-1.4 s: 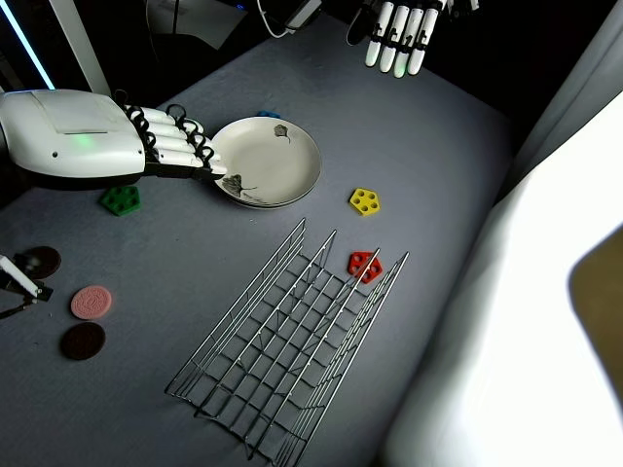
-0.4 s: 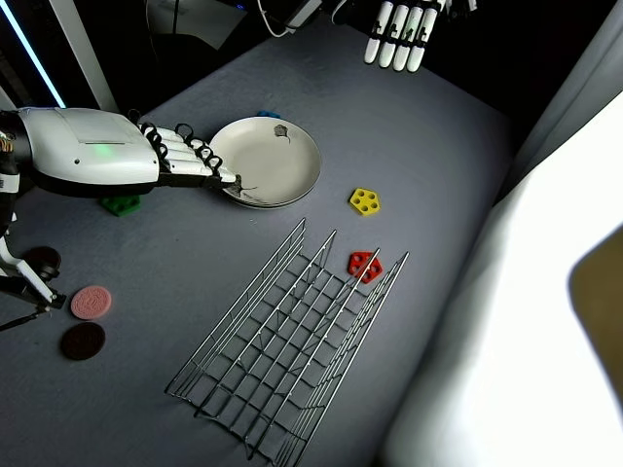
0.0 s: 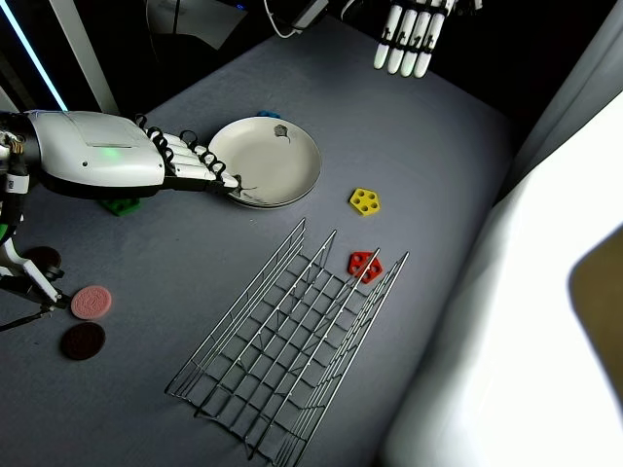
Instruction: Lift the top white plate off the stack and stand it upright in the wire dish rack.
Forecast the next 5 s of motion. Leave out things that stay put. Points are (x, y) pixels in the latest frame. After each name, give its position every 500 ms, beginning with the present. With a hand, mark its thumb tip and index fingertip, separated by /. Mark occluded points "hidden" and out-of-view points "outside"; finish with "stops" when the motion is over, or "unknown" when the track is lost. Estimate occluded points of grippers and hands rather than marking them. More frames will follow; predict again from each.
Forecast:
left robot hand: (146, 170)/(210, 153) (148, 173)/(212, 155) (150, 176)/(213, 158) (154, 176)/(216, 160) (159, 173)/(218, 160) (162, 168)/(221, 159) (160, 165)/(218, 154) (159, 162)/(215, 149) (159, 163)/(215, 149) (166, 168)/(219, 152) (170, 170)/(222, 150)
right robot hand: (353, 26)/(378, 67) (338, 23)/(358, 65) (323, 20)/(339, 62) (299, 21)/(311, 63) (282, 28)/(289, 78) (264, 37)/(265, 91) (259, 49)/(252, 105) (259, 62)/(250, 119) (263, 74)/(255, 130) (275, 82)/(269, 139) (279, 87)/(272, 143)

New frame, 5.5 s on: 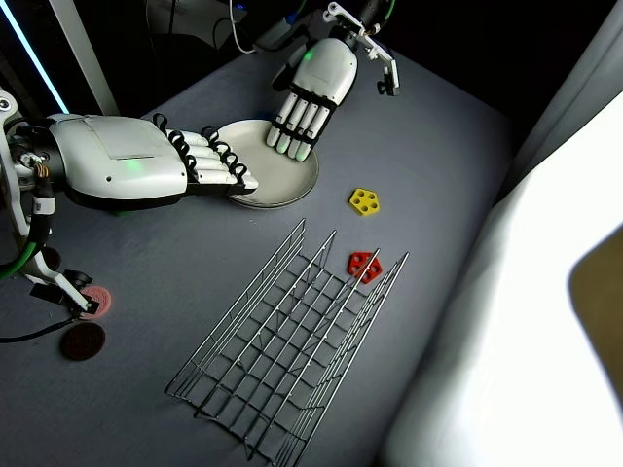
white plate with leaf pattern: (262, 161) (248, 166) (237, 169) (233, 168) (237, 168) (240, 169) (239, 170) (235, 168) (234, 158) (234, 146) (235, 134)
left robot hand: (173, 172)/(225, 148) (177, 170)/(230, 144) (182, 169)/(236, 140) (188, 172)/(244, 136) (198, 181)/(246, 149) (207, 183)/(247, 159) (211, 182)/(243, 164) (208, 171)/(238, 160) (211, 155)/(240, 144) (216, 139)/(244, 126) (221, 122)/(247, 109)
right robot hand: (275, 88)/(271, 144) (255, 103)/(249, 159) (240, 114)/(234, 170) (239, 116)/(236, 172) (239, 117)/(236, 172) (239, 116)/(236, 172) (241, 116)/(238, 173) (245, 112)/(242, 168) (266, 108)/(273, 164) (293, 103)/(310, 159) (319, 99)/(347, 155)

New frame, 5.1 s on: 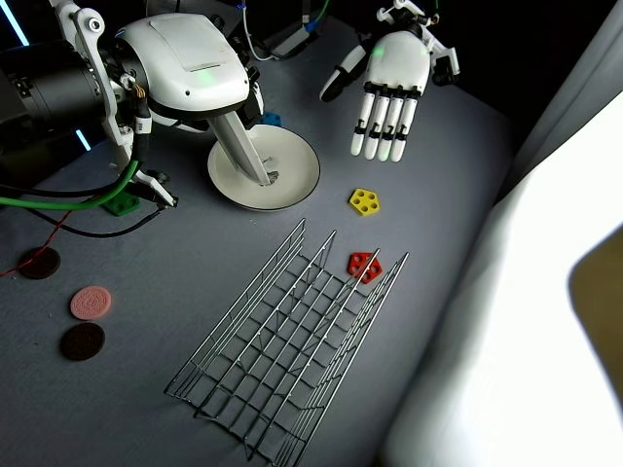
white plate with leaf pattern: (235, 131) (243, 111) (261, 111) (289, 118) (311, 141) (317, 174) (323, 204) (326, 239) (323, 274) (312, 300) (301, 314)
left robot hand: (222, 119)/(248, 105) (228, 97)/(254, 80) (244, 91)/(271, 68) (267, 91)/(300, 64) (287, 109)/(324, 87) (293, 146)/(335, 131) (299, 178)/(351, 166) (302, 209)/(363, 204) (302, 233)/(371, 244) (296, 253)/(369, 276) (289, 267)/(357, 291)
right robot hand: (324, 98)/(354, 154) (342, 86)/(373, 138) (363, 82)/(393, 128) (372, 82)/(401, 126) (376, 83)/(403, 125) (380, 82)/(408, 125) (378, 79)/(405, 122) (369, 80)/(392, 122) (367, 76)/(388, 116) (364, 73)/(385, 113) (361, 73)/(383, 112)

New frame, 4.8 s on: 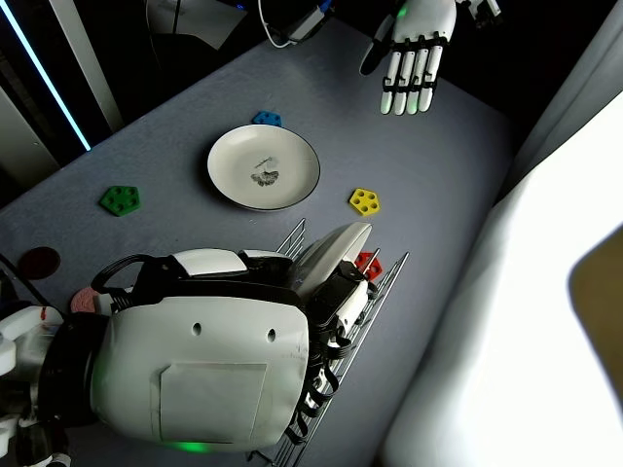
white plate with leaf pattern: (304, 313) (296, 314) (283, 319) (285, 328) (284, 334) (281, 336) (280, 339) (288, 344) (290, 346) (295, 349) (297, 350)
wire dish rack: (289, 342) (287, 341) (281, 339) (281, 339) (280, 339) (281, 339) (284, 341) (293, 346) (295, 348) (300, 351) (303, 352)
left robot hand: (292, 266)/(362, 291) (283, 269)/(350, 292) (271, 278)/(336, 299) (274, 290)/(332, 313) (277, 294)/(333, 320) (276, 277)/(340, 304) (276, 261)/(348, 293) (277, 254)/(360, 295) (277, 244)/(366, 294) (278, 232)/(378, 290) (280, 223)/(389, 286)

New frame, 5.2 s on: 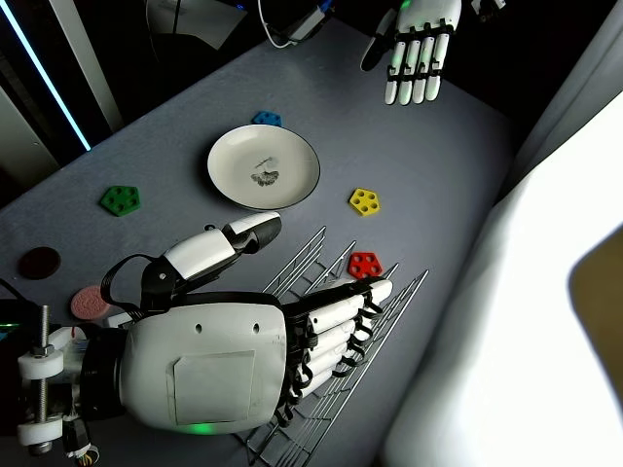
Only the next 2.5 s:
left robot hand: (280, 221)/(391, 285) (274, 206)/(397, 267) (267, 192)/(402, 249) (234, 158)/(346, 188) (195, 121)/(275, 117) (156, 83)/(204, 46)

